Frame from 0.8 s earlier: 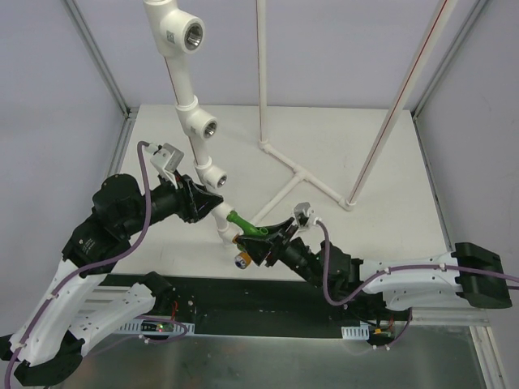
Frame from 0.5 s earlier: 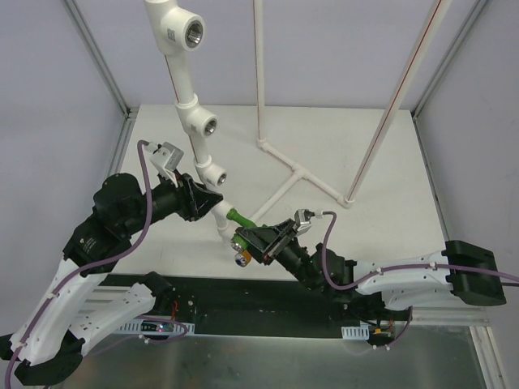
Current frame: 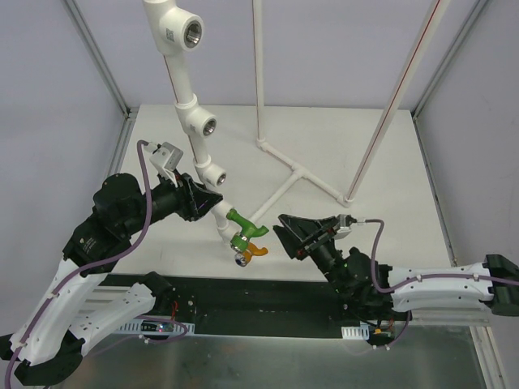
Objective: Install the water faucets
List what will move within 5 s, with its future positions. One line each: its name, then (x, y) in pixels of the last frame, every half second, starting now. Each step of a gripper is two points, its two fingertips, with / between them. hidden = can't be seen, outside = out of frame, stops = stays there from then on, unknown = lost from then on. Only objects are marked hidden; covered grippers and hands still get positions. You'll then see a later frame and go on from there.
robot's right gripper: (280, 216)/(275, 226) (284, 235)/(303, 213) (259, 240)/(264, 216) (242, 237)/(241, 225) (236, 232)/(241, 224) (240, 226)/(243, 226) (261, 222)/(256, 231) (278, 233)/(295, 220) (263, 249)/(272, 223) (252, 231)/(254, 216) (243, 232)/(249, 217)

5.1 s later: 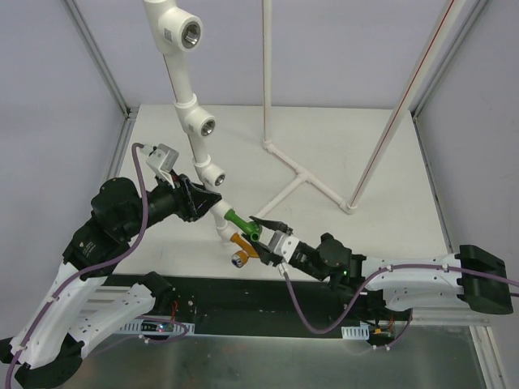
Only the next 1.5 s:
robot's left gripper: (213, 189)/(221, 193) (214, 185)/(222, 190) (214, 186)/(222, 191) (188, 198)/(212, 209)
robot's right gripper: (243, 232)/(250, 217) (244, 231)/(252, 224) (239, 244)/(259, 223) (270, 238)/(291, 221)

